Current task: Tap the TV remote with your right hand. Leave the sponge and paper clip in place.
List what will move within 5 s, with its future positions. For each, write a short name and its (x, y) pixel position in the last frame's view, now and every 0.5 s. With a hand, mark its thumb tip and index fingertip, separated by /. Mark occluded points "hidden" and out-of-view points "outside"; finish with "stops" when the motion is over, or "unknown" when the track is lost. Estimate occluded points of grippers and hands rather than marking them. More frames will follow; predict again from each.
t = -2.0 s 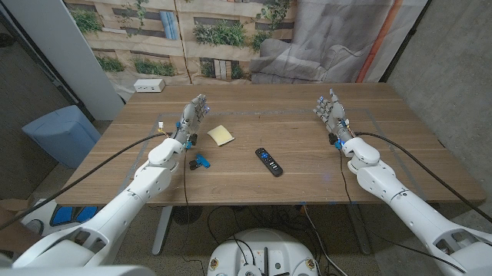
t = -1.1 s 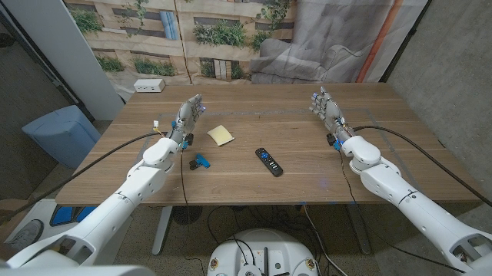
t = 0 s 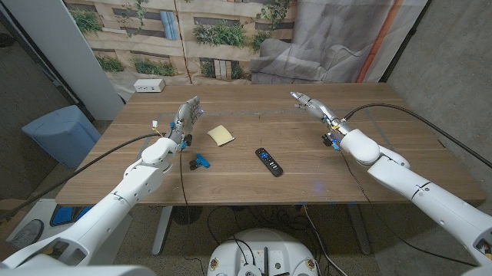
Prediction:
right hand: (294, 95)/(291, 93) (283, 107)/(282, 100) (276, 122)/(275, 113) (271, 133)/(269, 122) (266, 143)/(264, 132) (261, 149)/(260, 137) (259, 152)/(259, 142) (259, 156)/(258, 146) (260, 158)/(260, 150) (261, 160)/(262, 153) (261, 161)/(263, 154)

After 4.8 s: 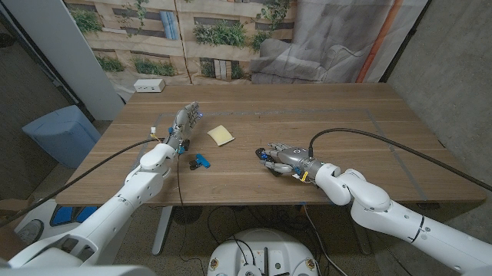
right hand: (261, 161)/(263, 154) (261, 162)/(264, 155) (261, 163)/(264, 156) (260, 163)/(263, 155) (260, 163)/(262, 155) (260, 163)/(262, 155) (260, 160)/(262, 154) (260, 154)/(263, 150) (262, 147)/(264, 142) (265, 135)/(267, 130) (273, 122)/(274, 116)

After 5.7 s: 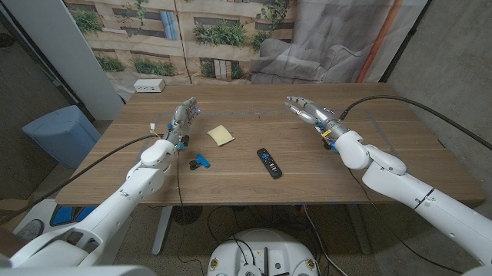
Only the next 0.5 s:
right hand: (286, 103)/(287, 97) (297, 95)/(298, 91)

